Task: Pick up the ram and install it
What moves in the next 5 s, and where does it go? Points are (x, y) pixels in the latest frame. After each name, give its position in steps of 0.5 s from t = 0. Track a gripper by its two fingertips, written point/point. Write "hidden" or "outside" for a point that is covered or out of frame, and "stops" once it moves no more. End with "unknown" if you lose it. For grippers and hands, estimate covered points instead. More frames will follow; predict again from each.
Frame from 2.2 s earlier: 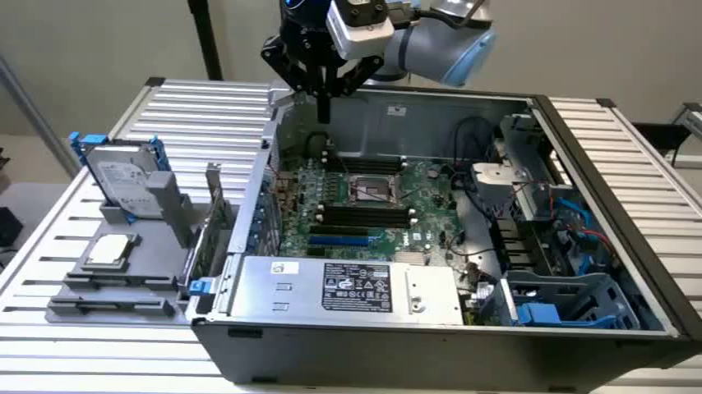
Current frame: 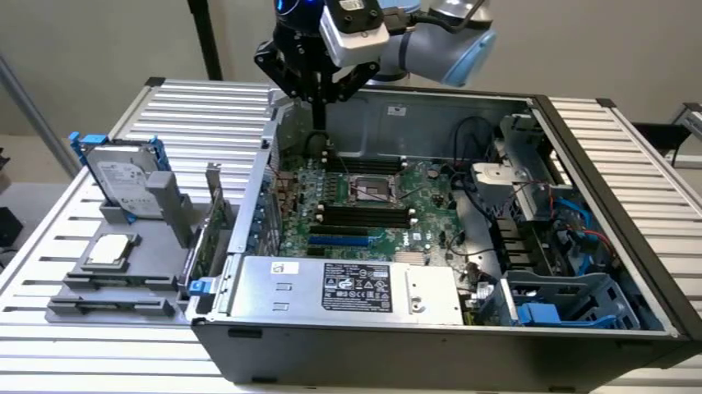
gripper: (320, 125)/(319, 125) (308, 132)/(307, 132) (293, 139)/(293, 139) (275, 145)/(274, 145) (253, 149)/(253, 149) (231, 153)/(231, 153) (210, 156)/(209, 156) (187, 159)/(186, 159) (163, 162)/(163, 162) (139, 165)/(138, 165) (115, 168)/(115, 168)

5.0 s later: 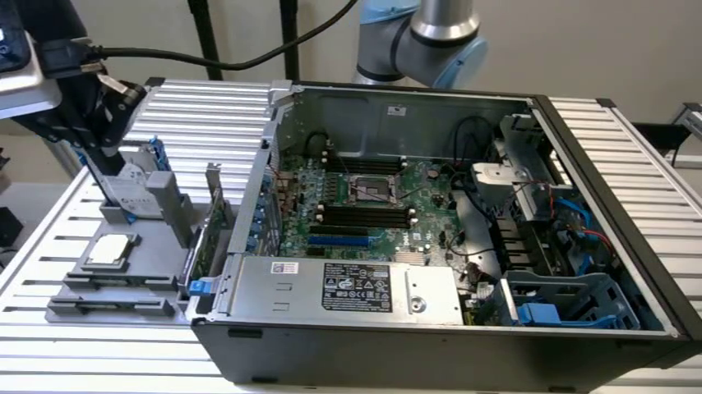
gripper: (115, 168)/(115, 168) (93, 172)/(92, 172) (75, 176)/(75, 176) (67, 181)/(66, 181) stops

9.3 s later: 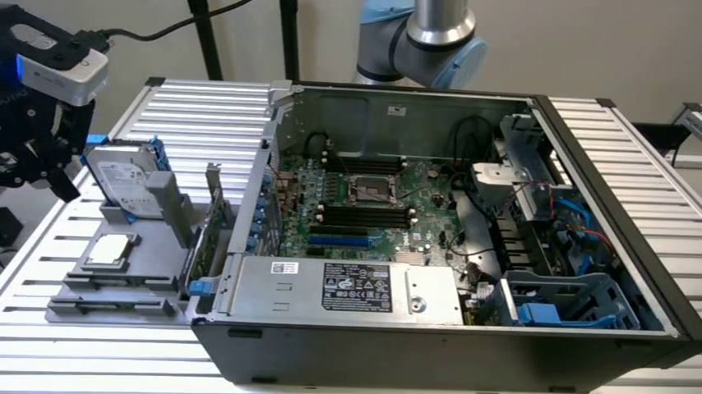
gripper: (71, 194)/(71, 194) (72, 195)/(71, 195) (72, 196)/(71, 196) (72, 197)/(72, 198) (72, 199)/(72, 199) (72, 200)/(72, 201) (71, 202)/(70, 203) (70, 203)/(70, 204) (67, 209)/(66, 209) (61, 214)/(61, 215) (61, 216)/(54, 224)

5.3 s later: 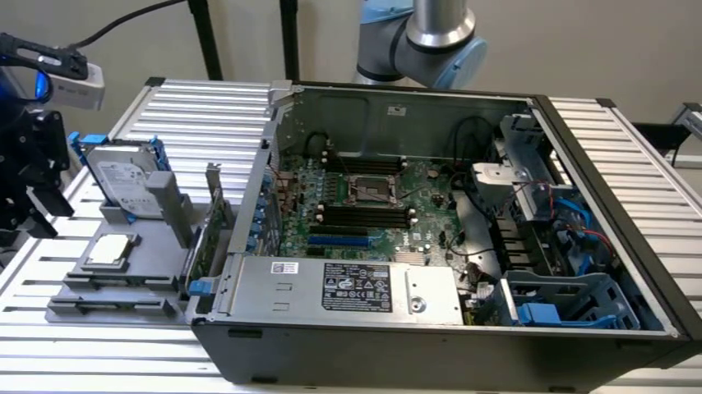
gripper: (63, 215)/(49, 232) (68, 219)/(49, 243) (71, 225)/(53, 250) (74, 231)/(57, 256) (77, 237)/(61, 262) (79, 243)/(63, 268) (82, 249)/(66, 273) (85, 254)/(69, 279) (88, 260)/(73, 284) (91, 264)/(77, 288) (95, 268)/(81, 292)

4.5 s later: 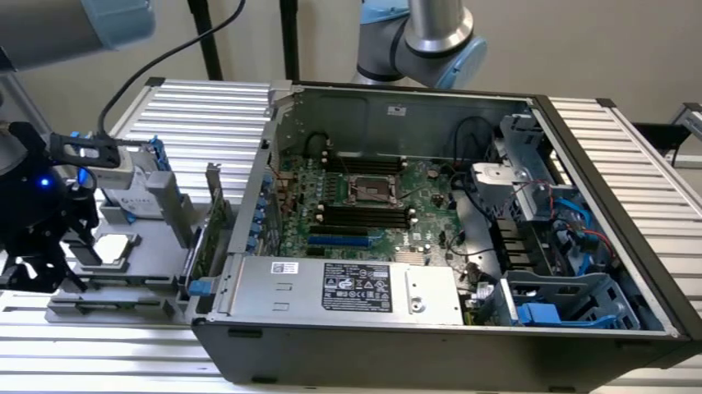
gripper: (91, 264)/(77, 288) (95, 268)/(81, 292) (98, 272)/(85, 296) (102, 276)/(89, 300) (105, 280)/(92, 304) (108, 284)/(96, 308) (110, 288)/(99, 312) (112, 293)/(101, 317) stops

